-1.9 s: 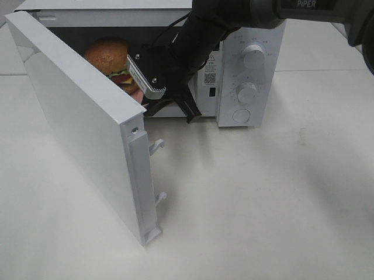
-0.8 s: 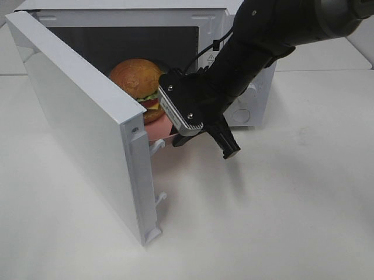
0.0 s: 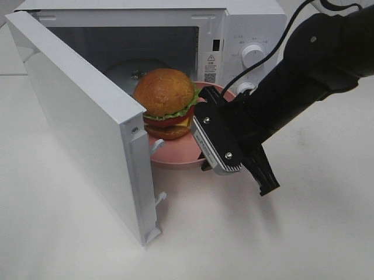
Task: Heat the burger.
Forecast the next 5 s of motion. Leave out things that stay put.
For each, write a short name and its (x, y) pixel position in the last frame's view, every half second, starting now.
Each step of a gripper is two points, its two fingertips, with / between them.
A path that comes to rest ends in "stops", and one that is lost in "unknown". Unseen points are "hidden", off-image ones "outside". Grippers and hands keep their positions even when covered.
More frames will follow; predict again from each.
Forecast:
pink plate: (182, 125) (213, 141) (266, 157) (338, 170) (362, 162) (363, 170) (362, 192) (362, 195) stops
burger: (165, 104) (193, 116) (249, 124) (329, 130) hidden hidden hidden hidden hidden hidden hidden
right gripper: (198, 159)/(202, 169) (227, 183)/(232, 192) (276, 205)/(281, 218) (342, 221)/(344, 236) outside (369, 178)/(363, 191) (357, 197)/(350, 208) (346, 200)/(335, 208) (333, 197)/(318, 205) outside outside

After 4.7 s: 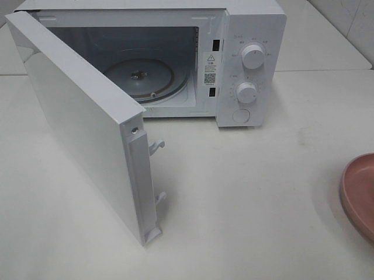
white microwave door: (91, 123) (91, 123) (91, 123) (91, 123) (91, 123) (91, 123) (92, 122) (99, 117) (118, 97) (124, 76) (123, 72)
left gripper: outside outside outside outside outside outside outside outside (97, 73)/(99, 80) (155, 49)/(157, 55) (175, 46)/(178, 53)

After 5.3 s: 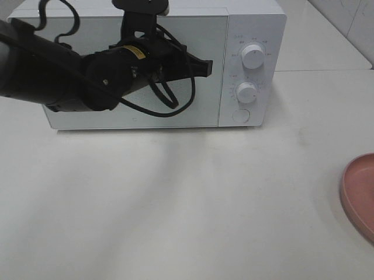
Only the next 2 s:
left gripper: (182, 48)/(185, 54) (149, 99)/(158, 103) outside outside outside

